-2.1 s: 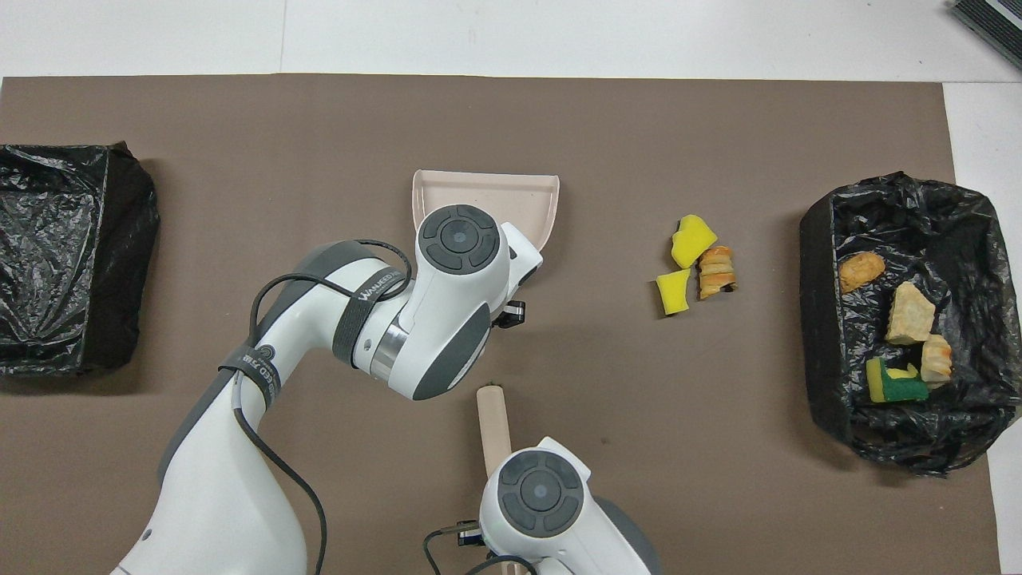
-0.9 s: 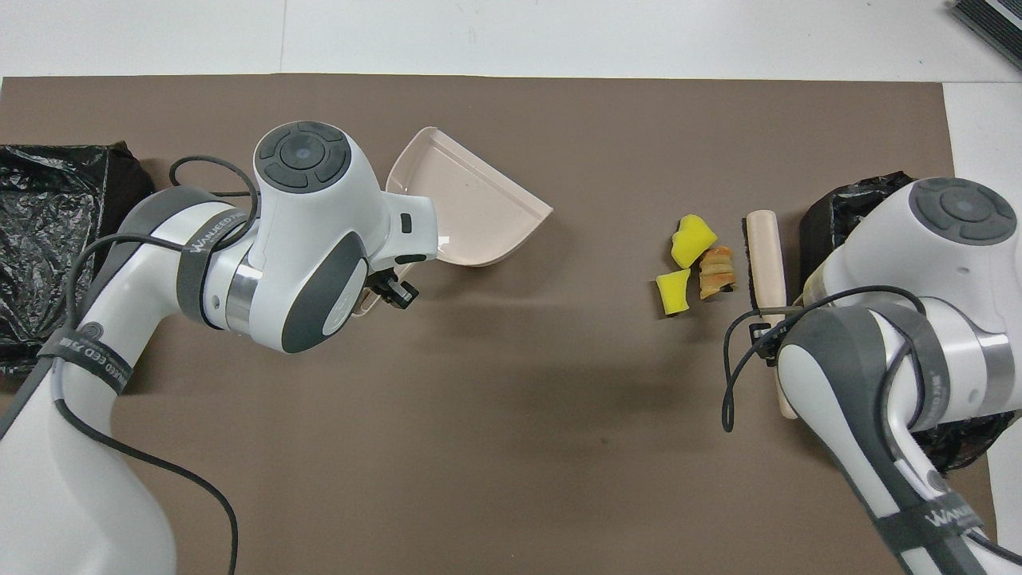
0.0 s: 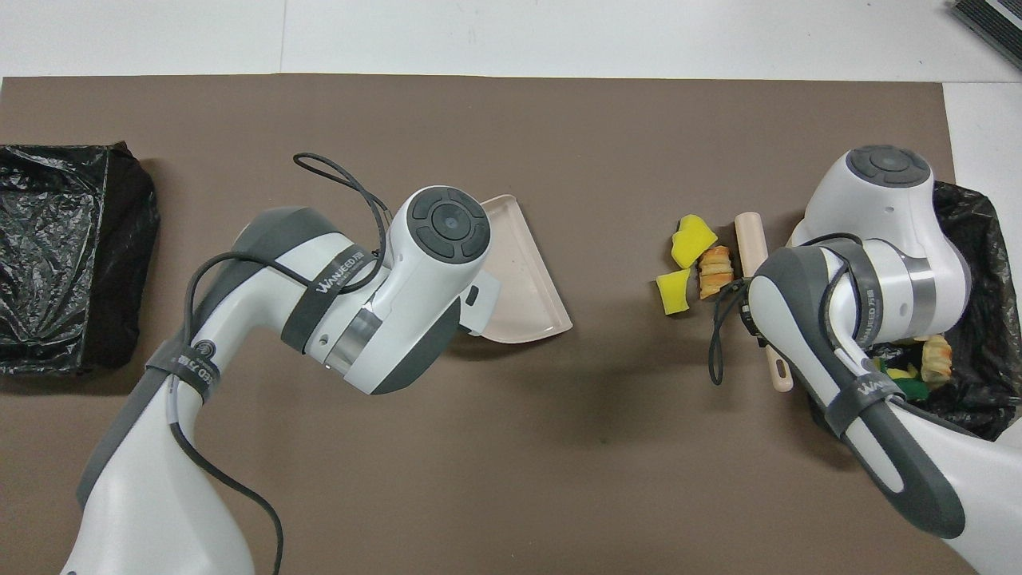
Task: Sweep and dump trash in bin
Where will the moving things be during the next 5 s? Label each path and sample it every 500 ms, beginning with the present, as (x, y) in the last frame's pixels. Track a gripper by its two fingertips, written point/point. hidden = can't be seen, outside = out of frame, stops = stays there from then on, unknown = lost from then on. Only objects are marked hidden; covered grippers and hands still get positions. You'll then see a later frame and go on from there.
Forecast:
beige dustpan: (500, 280) (517, 300) (517, 300) (519, 302) (519, 303) (519, 303) (518, 303) (516, 302) (507, 297) (484, 281) (419, 250)
beige hand brush: (763, 299) (729, 306) (675, 323) (609, 340) (587, 351) (628, 337) (643, 315) (600, 313) (607, 309) (668, 328) (637, 383)
larger yellow sponge piece: (691, 240) (682, 238) (632, 241) (575, 242) (559, 242) (557, 243) (551, 245) (536, 251) (522, 251) (495, 235) (440, 203)
smaller yellow sponge piece: (674, 291) (665, 295) (614, 311) (555, 330) (519, 335) (519, 335) (518, 335) (516, 335) (509, 328) (482, 310) (417, 283)
croissant piece: (717, 272) (694, 273) (641, 287) (574, 295) (521, 299) (521, 299) (520, 299) (518, 299) (511, 290) (486, 271) (427, 243)
robot's left gripper: (399, 321)/(391, 301) (414, 338)/(408, 317) (416, 337)/(410, 317) (420, 339)/(414, 319) (420, 337)/(415, 317) (420, 336)/(415, 316) (420, 336)/(415, 316) (419, 334)/(415, 313) (416, 324)/(412, 304) (389, 305)/(386, 284) (310, 269)/(308, 246)
robot's right gripper: (778, 340)/(760, 340) (743, 348)/(726, 348) (683, 365)/(667, 365) (608, 385)/(591, 384) (589, 394)/(573, 394) (659, 384)/(643, 387) (656, 352)/(640, 358) (618, 350)/(603, 356) (620, 351)/(604, 356) (699, 368)/(681, 372) (663, 435)/(644, 437)

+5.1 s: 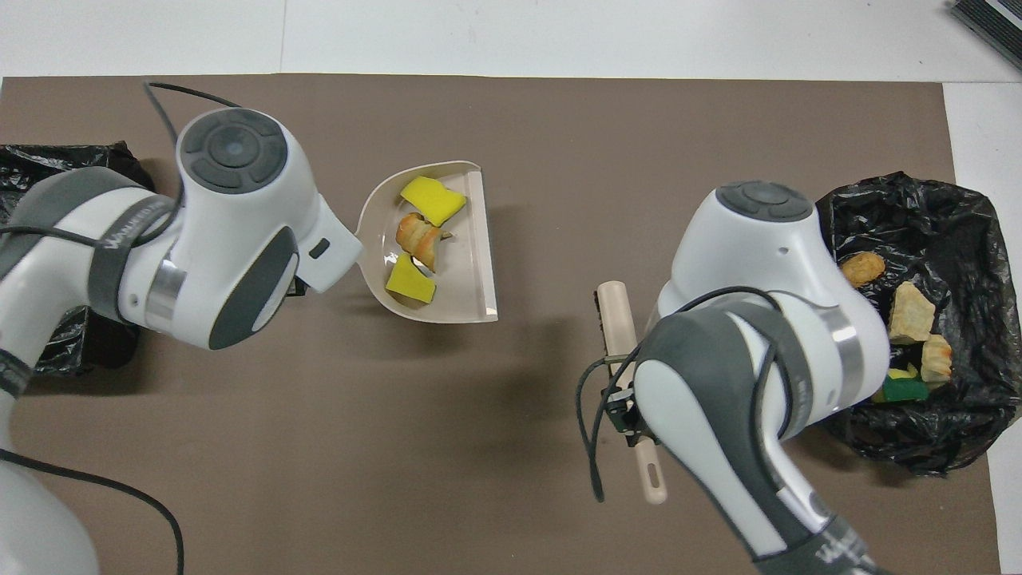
beige dustpan: (410, 246) (256, 232) (81, 276) (3, 290) (0, 255) (0, 238) hidden hidden (60, 221) (219, 209) (361, 200)
beige hand brush: (631, 390) (511, 435) (497, 471) stops
larger yellow sponge piece: (433, 200) (297, 183) (140, 223) (31, 236) (0, 213) (1, 196) (32, 185) (41, 182) (41, 182) hidden hidden
smaller yellow sponge piece: (409, 280) (253, 267) (76, 305) (0, 319) hidden hidden (10, 280) (10, 280) hidden hidden hidden
croissant piece: (420, 240) (277, 224) (111, 263) (3, 280) hidden hidden (18, 228) (18, 228) hidden hidden hidden
robot's left gripper: (297, 264)/(296, 242) (133, 234)/(136, 209) outside outside outside outside outside outside outside (70, 226)/(68, 200) (258, 254)/(247, 233)
robot's right gripper: (648, 438)/(629, 440) (521, 494)/(501, 494) (497, 521)/(479, 521) (501, 522)/(484, 522) (514, 521)/(474, 523) (568, 463)/(496, 460) (756, 316)/(676, 317) (955, 262)/(868, 267) (988, 255)/(901, 254) (982, 262)/(895, 261) (984, 273)/(898, 271)

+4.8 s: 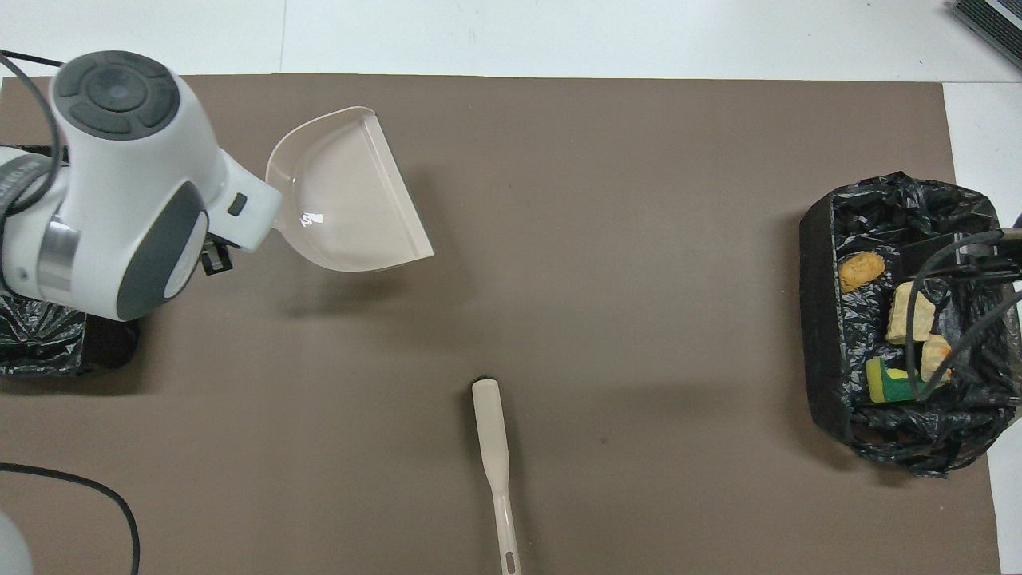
beige dustpan: (324, 201) (435, 198) (471, 215) (488, 233) (493, 240) stops
robot's left gripper: (211, 245)/(203, 222) (354, 283)/(337, 266) (436, 312)/(414, 306) (494, 323)/(474, 321) (490, 307)/(443, 307) (407, 256)/(341, 260) (256, 221)/(183, 222) (179, 244)/(97, 241) (152, 264)/(65, 260) (146, 268)/(58, 265) (121, 272)/(31, 269)

